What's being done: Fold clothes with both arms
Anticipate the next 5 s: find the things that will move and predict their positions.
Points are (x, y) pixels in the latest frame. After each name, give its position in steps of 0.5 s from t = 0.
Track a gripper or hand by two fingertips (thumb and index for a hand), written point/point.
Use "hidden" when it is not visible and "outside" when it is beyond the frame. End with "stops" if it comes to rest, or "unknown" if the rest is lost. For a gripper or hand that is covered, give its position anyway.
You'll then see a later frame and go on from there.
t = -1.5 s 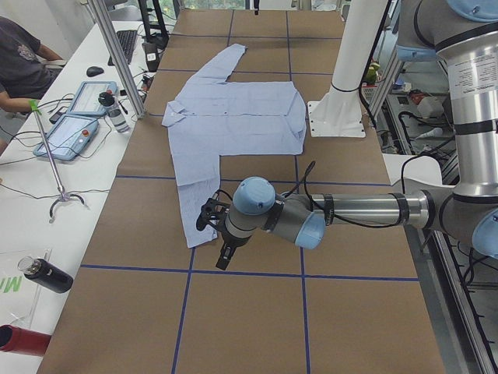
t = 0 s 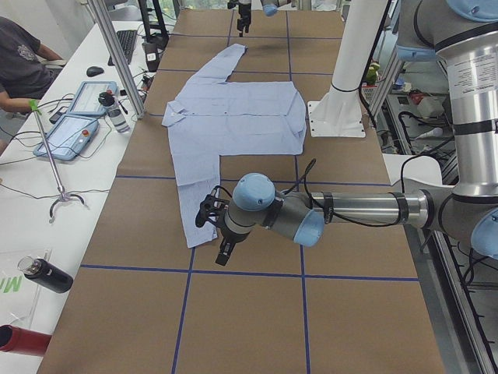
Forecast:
robot's right gripper: (241, 37)/(246, 33) (241, 45)/(247, 41) (240, 47)/(247, 43) (240, 50)/(247, 45) (241, 50)/(247, 46) (243, 50)/(246, 48) (242, 47)/(242, 47) (231, 45)/(231, 45) (220, 64)/(220, 64) (213, 86)/(213, 86) (211, 103)/(212, 102)

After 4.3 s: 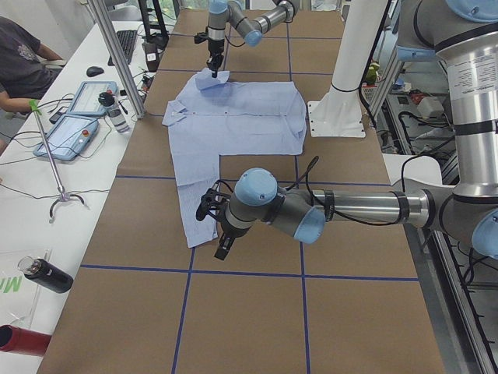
robot's left gripper: (219, 253)/(231, 228) (219, 253)/(231, 228) (219, 253)/(231, 228) (219, 253)/(231, 228) (219, 253)/(231, 228) (193, 250)/(206, 225) (184, 248)/(192, 225) (193, 248)/(197, 226) (194, 246)/(196, 230) (196, 246)/(197, 233) (197, 246)/(199, 234)
robot's right gripper: (214, 79)/(215, 78) (211, 97)/(212, 97) (212, 106)/(212, 105) (212, 112)/(213, 112) (210, 114)/(214, 111) (207, 111)/(216, 106) (213, 102)/(222, 97) (215, 98)/(223, 94) stops

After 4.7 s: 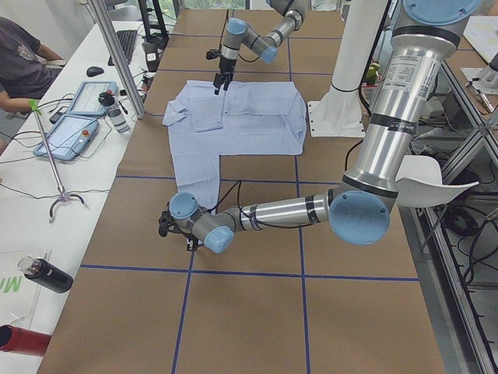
light blue long-sleeved shirt: (227, 137) (227, 137) (227, 137) (228, 135) (229, 131) (230, 127) (230, 122) (231, 117) stops
robot's left gripper: (196, 246)/(198, 234) (198, 246)/(200, 234) (200, 245)/(201, 236) (200, 237)/(200, 237) (200, 211)/(200, 211) (196, 147)/(196, 147) (198, 99)/(197, 99) (198, 62)/(198, 62) (196, 52)/(196, 52) (203, 56)/(203, 56) (211, 58)/(210, 56)
robot's right gripper: (216, 96)/(224, 92) (217, 94)/(225, 91) (218, 91)/(226, 88) (217, 89)/(225, 85) (216, 76)/(224, 74) (215, 58)/(221, 55) (213, 49)/(219, 47) (212, 46)/(219, 44) (213, 46)/(219, 44) (213, 47)/(219, 44) (217, 40)/(223, 38)

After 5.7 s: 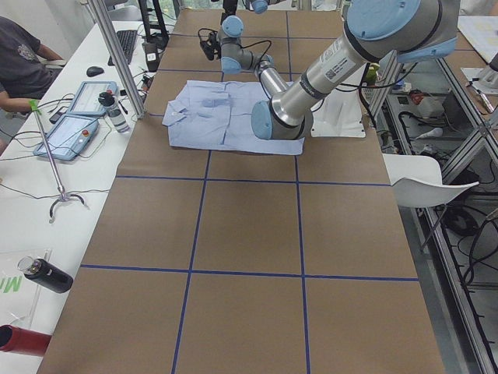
robot's left gripper: (217, 59)/(212, 50) (225, 72)/(221, 62) (224, 92)/(221, 81) (223, 97)/(220, 86) stops
robot's right gripper: (223, 35)/(229, 33) (234, 54)/(242, 52) (264, 75)/(273, 73) (283, 82)/(291, 79) stops

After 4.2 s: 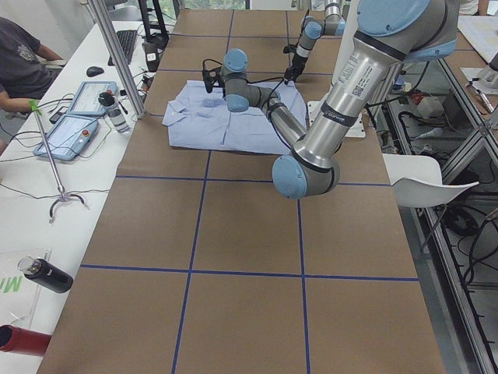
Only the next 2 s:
person's hand: outside outside (81, 40)/(85, 37) (94, 38)/(99, 35) (119, 34)/(126, 31)

